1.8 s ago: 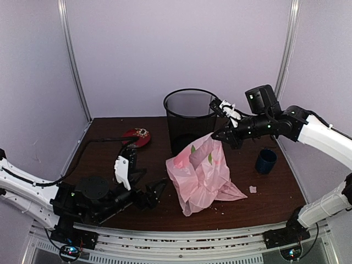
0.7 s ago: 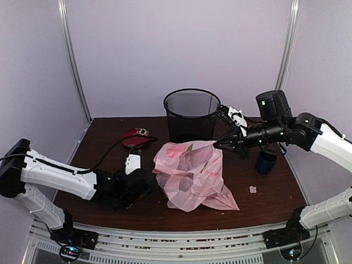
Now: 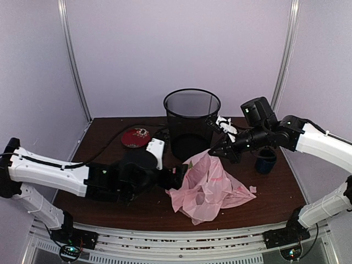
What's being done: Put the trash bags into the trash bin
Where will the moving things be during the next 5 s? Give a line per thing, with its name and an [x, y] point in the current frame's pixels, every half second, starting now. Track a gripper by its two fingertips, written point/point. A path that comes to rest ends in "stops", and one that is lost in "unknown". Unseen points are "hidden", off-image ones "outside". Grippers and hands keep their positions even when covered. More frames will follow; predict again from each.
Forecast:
pink plastic trash bag: [207, 187] [204, 186] [195, 185] [189, 186] [181, 192] [152, 193] [141, 188] [155, 182] [176, 178] [183, 183] [173, 186]
robot's left gripper: [162, 158]/[186, 166] [169, 162]/[192, 170] [137, 163]/[151, 164] [147, 168]/[150, 169] [149, 170]/[149, 170] [114, 175]/[114, 175] [109, 163]/[110, 163] [129, 161]/[129, 161] [145, 169]/[145, 169] [158, 172]/[158, 172] [142, 165]/[142, 165]
robot's right gripper: [209, 152]/[209, 152] [208, 154]/[208, 154] [213, 159]/[213, 159] [211, 155]/[213, 150] [213, 159]/[213, 142] [192, 198]/[189, 186] [167, 232]/[163, 221] [175, 201]/[178, 187] [194, 154]/[200, 143] [224, 177]/[226, 164] [224, 191]/[223, 180]

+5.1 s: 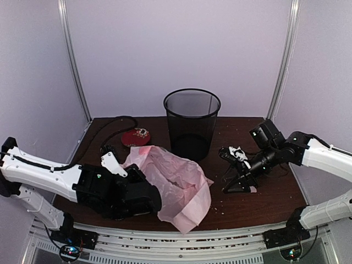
pink plastic trash bag: [171, 186] [169, 182] [168, 177] [173, 178] [178, 179] [177, 181] [174, 183] [166, 186] [166, 180] [154, 176] [153, 176]
robot's left gripper: [135, 167]/[136, 167] [133, 160]/[133, 160] [146, 153]/[146, 153] [156, 153]/[156, 153] [157, 156]/[157, 156] [154, 156]/[154, 156] [140, 161]/[140, 161] [132, 168]/[132, 168] [140, 153]/[140, 153] [109, 142]/[109, 142] [114, 154]/[114, 154]
robot's right gripper: [223, 192]/[222, 181] [213, 192]/[212, 182] [213, 183]/[214, 173] [219, 168]/[223, 161] [215, 188]/[214, 183] [208, 212]/[204, 203] [198, 175]/[199, 166] [177, 150]/[180, 144] [215, 132]/[220, 126] [190, 194]/[190, 185] [183, 202]/[182, 192]

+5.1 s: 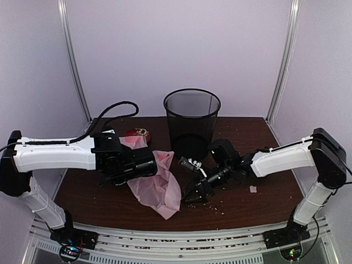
pink plastic trash bag: [153, 176] [152, 175] [150, 174] [154, 173] [163, 169] [172, 172] [179, 177] [179, 174] [179, 172] [180, 173] [192, 165]
robot's left gripper: [115, 155]/[115, 155] [116, 156]/[116, 156] [116, 157]/[117, 157] [116, 159]/[116, 159] [111, 156]/[133, 154] [129, 162]/[150, 168] [146, 178]/[167, 196] [139, 182]/[153, 203] [139, 177]/[154, 203] [147, 176]/[155, 185] [171, 169]/[172, 169]
robot's right gripper: [182, 202]/[181, 193] [173, 204]/[170, 197] [174, 178]/[170, 178] [168, 193]/[168, 192] [192, 163]/[192, 163] [193, 169]/[193, 169] [191, 166]/[191, 166] [191, 164]/[191, 164] [196, 157]/[196, 157] [196, 156]/[196, 156] [207, 146]/[207, 146]

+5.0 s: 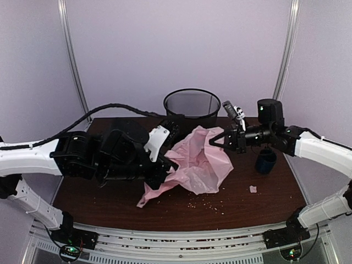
pink plastic trash bag: [193, 164] [261, 116] [247, 111] [258, 75] [258, 105] [260, 134] [282, 86] [293, 68] [272, 128] [264, 117] [285, 59]
robot's left gripper: [175, 166]/[175, 166] [235, 122]/[235, 123] [225, 90]/[225, 90] [244, 71]/[244, 71] [230, 169]/[231, 169] [232, 115]/[232, 115] [243, 78]/[243, 78] [230, 156]/[230, 156] [245, 143]/[245, 143] [239, 124]/[239, 124] [250, 10]/[250, 10]
robot's right gripper: [210, 142]/[210, 142] [277, 88]/[277, 88] [269, 78]/[269, 78] [333, 70]/[333, 70] [291, 129]/[291, 129] [279, 108]/[279, 108] [299, 24]/[299, 24] [284, 119]/[284, 119] [284, 121]/[284, 121] [270, 101]/[270, 101] outside

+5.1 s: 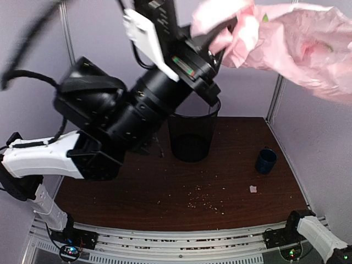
pink plastic trash bag: [289, 47] [253, 126] [254, 136] [280, 91] [284, 94] [265, 135] [257, 149] [252, 163] [249, 171] [254, 135] [258, 106]
robot's left gripper: [242, 33]/[242, 33] [237, 189]/[237, 190] [238, 108]/[238, 108] [255, 83]/[255, 83] [220, 196]/[220, 196] [253, 110]/[253, 110] [237, 119]/[237, 119] [246, 93]/[246, 93] [234, 179]/[234, 179] [242, 123]/[242, 123] [248, 82]/[248, 82]
robot's right gripper: [351, 47]/[351, 47] [284, 141]/[284, 141] [273, 105]/[273, 105] [308, 28]/[308, 28] [271, 153]/[271, 153] [283, 104]/[283, 104] [272, 92]/[272, 92] [311, 92]/[311, 92] [283, 136]/[283, 136] [277, 103]/[277, 103] [291, 40]/[291, 40]

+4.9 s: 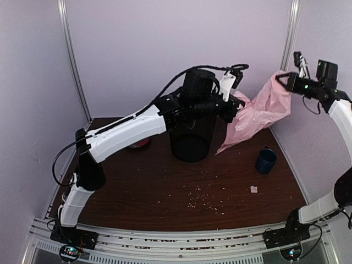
pink plastic trash bag: [257, 113] [261, 79] [255, 168] [258, 141] [260, 111] [260, 117] [263, 139] [263, 137] [263, 134] [257, 135] [239, 139]
robot's left gripper: [244, 105]/[244, 105] [231, 99]/[231, 99] [236, 176]/[236, 177] [225, 131]/[225, 132] [195, 86]/[218, 104] [194, 157]/[210, 171] [211, 172]/[218, 181] [228, 179]/[240, 186] [223, 174]/[234, 177] [228, 172]/[228, 172] [218, 119]/[218, 120]
robot's right gripper: [276, 77]/[276, 77] [313, 87]/[313, 87] [282, 139]/[282, 139] [280, 102]/[280, 102] [294, 57]/[294, 57] [289, 82]/[289, 82] [284, 95]/[284, 95] [284, 94]/[284, 94] [285, 93]/[285, 93] [284, 96]/[284, 96] [280, 119]/[280, 119]

